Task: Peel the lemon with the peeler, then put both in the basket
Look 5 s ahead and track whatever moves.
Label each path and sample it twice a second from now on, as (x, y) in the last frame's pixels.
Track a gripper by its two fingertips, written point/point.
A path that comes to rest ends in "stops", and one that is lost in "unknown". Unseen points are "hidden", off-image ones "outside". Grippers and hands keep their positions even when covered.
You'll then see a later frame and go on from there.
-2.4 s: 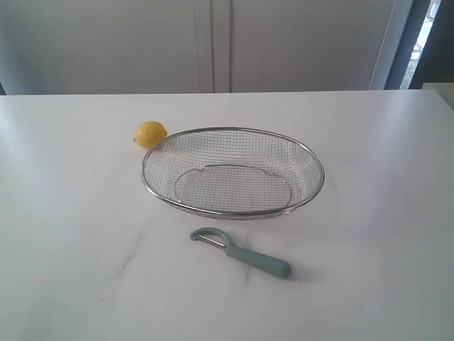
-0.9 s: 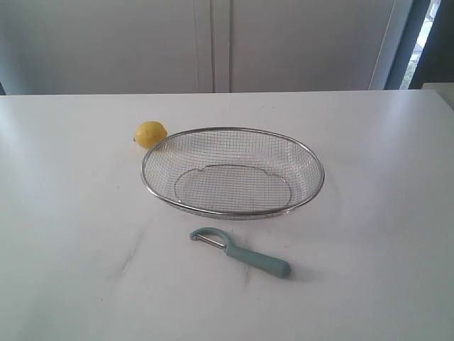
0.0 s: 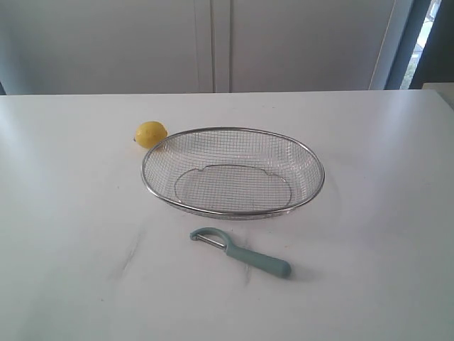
robot's right gripper: outside (399, 195)/(399, 195) (273, 232)/(273, 232) (238, 280)/(239, 280) (225, 292)/(245, 256) (233, 298)/(249, 260) (241, 291)/(255, 254) (239, 284)/(253, 250) (243, 284)/(257, 250) (243, 277)/(256, 249) (244, 277)/(257, 249)

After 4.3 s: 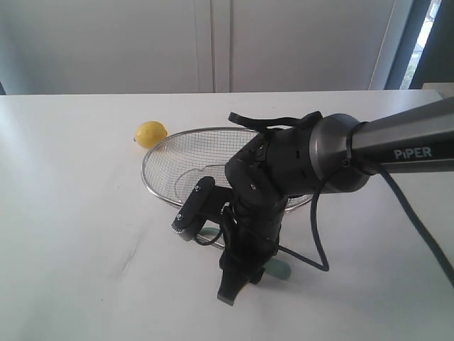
teal peeler: (242, 253) (242, 255) (241, 257) (236, 248) (261, 210) (320, 158) (343, 148) stops
robot's right gripper: (243, 279)/(256, 250) (242, 276)/(256, 248) (248, 274)/(257, 256) (242, 278)/(252, 263) (244, 249)/(258, 233) (357, 181)/(372, 167) (342, 168)/(357, 156) stops

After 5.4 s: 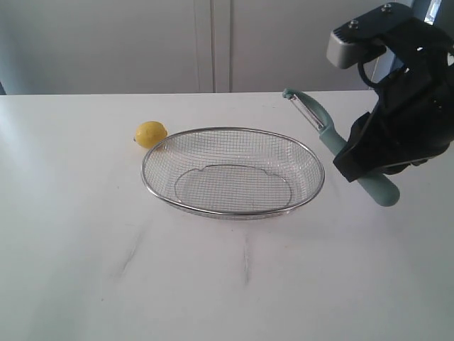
yellow lemon: (150, 134) (150, 134) (150, 134) (150, 134) (150, 134) (150, 134) (150, 134) (151, 134) (151, 134) (148, 134) (99, 127)
robot's left gripper: outside outside outside (112, 106)/(114, 106) (124, 100)/(129, 132) (130, 114)/(138, 143) (134, 110)/(139, 141) (140, 112)/(148, 149) (143, 121)/(155, 155) (150, 125)/(161, 150) (90, 117)/(113, 136)

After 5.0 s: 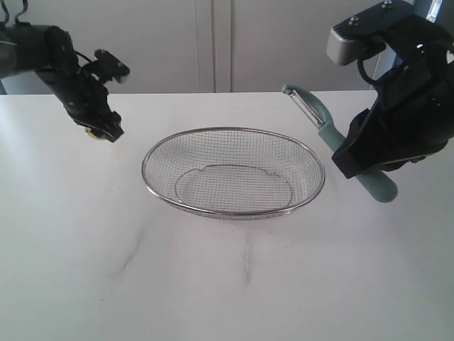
yellow lemon: (99, 127) (48, 85) (50, 91) (99, 122) (140, 126) (152, 130) (164, 134) (165, 137) (166, 142) (170, 154) (170, 155)
teal peeler: (341, 143) (341, 143) (341, 143) (340, 140) (336, 131) (295, 168) (254, 206) (230, 213) (210, 218) (213, 213) (224, 191)
robot's left gripper: (90, 117)/(113, 136) (28, 61)/(59, 80) (45, 92)/(69, 113) (102, 115)/(120, 126) (138, 119)/(161, 138) (146, 126)/(170, 145) (166, 126)/(182, 153) (169, 123)/(185, 150) (167, 140)/(184, 164) (169, 151)/(186, 173) (169, 151)/(186, 173)
robot's right gripper: (340, 163)/(355, 152) (340, 163)/(355, 151) (340, 162)/(355, 151) (340, 162)/(355, 151) (332, 149)/(349, 139) (327, 149)/(344, 141) (255, 216)/(267, 211) (213, 235)/(224, 234) (206, 227)/(217, 227) (208, 221)/(220, 221) (218, 203)/(230, 203)

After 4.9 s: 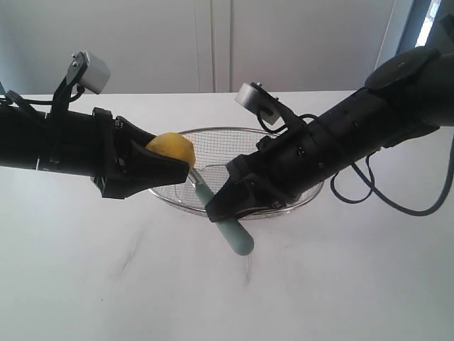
teal peeler: (216, 205) (260, 135) (274, 178) (221, 217) (238, 189) (255, 161) (251, 172) (243, 194) (232, 213) (214, 219) (210, 219)
robot's right gripper: (211, 214)/(223, 214) (254, 147)/(266, 148) (266, 188)/(279, 190) (216, 225)/(229, 227) (211, 223)/(225, 225) (242, 180)/(255, 183) (290, 134)/(304, 135) (275, 184)/(288, 187) (223, 224)/(237, 225) (205, 225)/(218, 228) (203, 224)/(216, 227)

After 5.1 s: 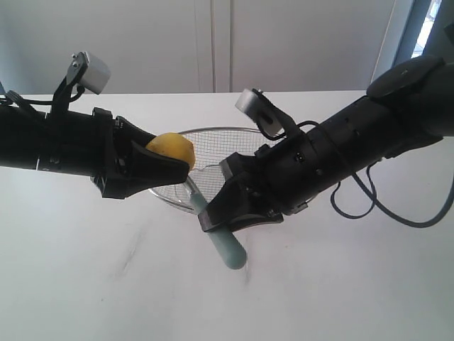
yellow lemon: (170, 155) (170, 155) (170, 155) (170, 155) (170, 154) (170, 153) (170, 152) (170, 154) (166, 151) (144, 136) (121, 121)
teal peeler: (210, 219) (246, 168) (272, 153) (266, 193) (248, 195) (230, 198) (225, 188) (240, 162) (249, 157) (255, 159) (261, 160)
robot's left gripper: (169, 151)/(186, 173) (169, 151)/(186, 173) (169, 151)/(186, 173) (169, 151)/(186, 173) (169, 150)/(186, 173) (169, 150)/(186, 173) (169, 149)/(187, 171) (169, 150)/(186, 172) (168, 150)/(186, 172) (113, 117)/(138, 141) (115, 114)/(141, 135)
robot's right gripper: (204, 224)/(217, 227) (233, 172)/(245, 177) (283, 153)/(296, 155) (230, 234)/(244, 236) (199, 231)/(212, 234) (203, 223)/(216, 226) (222, 191)/(235, 195) (235, 165)/(248, 168) (260, 158)/(273, 158) (297, 126)/(309, 116) (268, 169)/(278, 161)

